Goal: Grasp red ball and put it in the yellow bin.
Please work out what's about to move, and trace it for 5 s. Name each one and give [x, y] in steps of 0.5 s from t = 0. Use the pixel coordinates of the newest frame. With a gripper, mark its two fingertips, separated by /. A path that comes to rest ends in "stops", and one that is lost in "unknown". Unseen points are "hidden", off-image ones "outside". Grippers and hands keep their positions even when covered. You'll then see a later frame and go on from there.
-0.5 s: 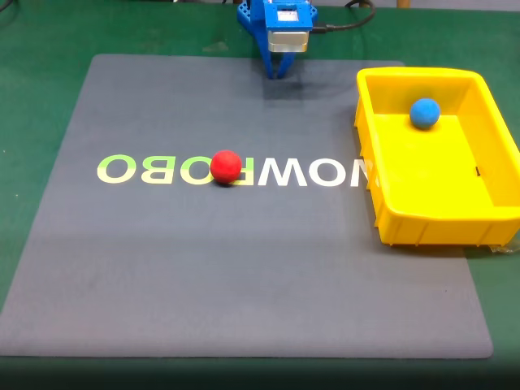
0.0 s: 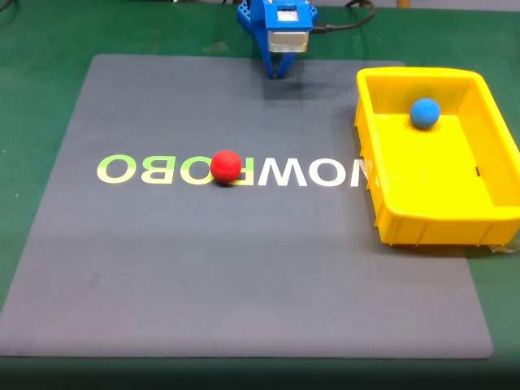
red ball: [226, 167] [226, 167] [226, 167] [226, 167] [226, 167] [226, 167] [226, 167] [226, 167] [223, 167] [218, 165] [249, 105]
blue gripper: [271, 78]/[279, 78] [270, 79]/[285, 79] [270, 80]/[291, 80] [270, 80]/[297, 81] [237, 78]/[289, 83] [212, 114]/[266, 121] [199, 149]/[253, 157] [197, 167]/[251, 174] [209, 178]/[238, 183] [206, 177]/[231, 182] [232, 120]/[266, 124]

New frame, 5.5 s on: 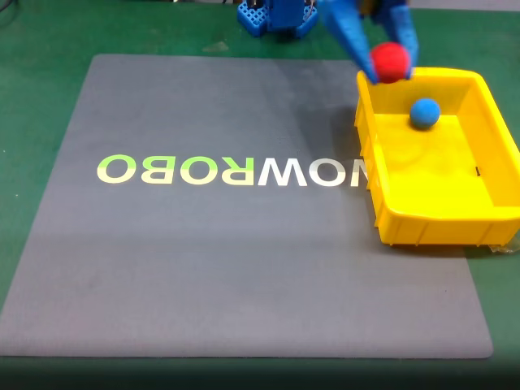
red ball: [389, 63] [455, 62] [467, 73] [453, 123] [453, 135] stops
blue gripper: [375, 83]/[409, 78] [443, 84]/[472, 75] [458, 86]/[492, 73] [455, 87]/[507, 62] [409, 64]/[454, 43] [310, 41]/[327, 35] [288, 68]/[296, 66] [277, 83]/[284, 82] [273, 79]/[282, 79] stops

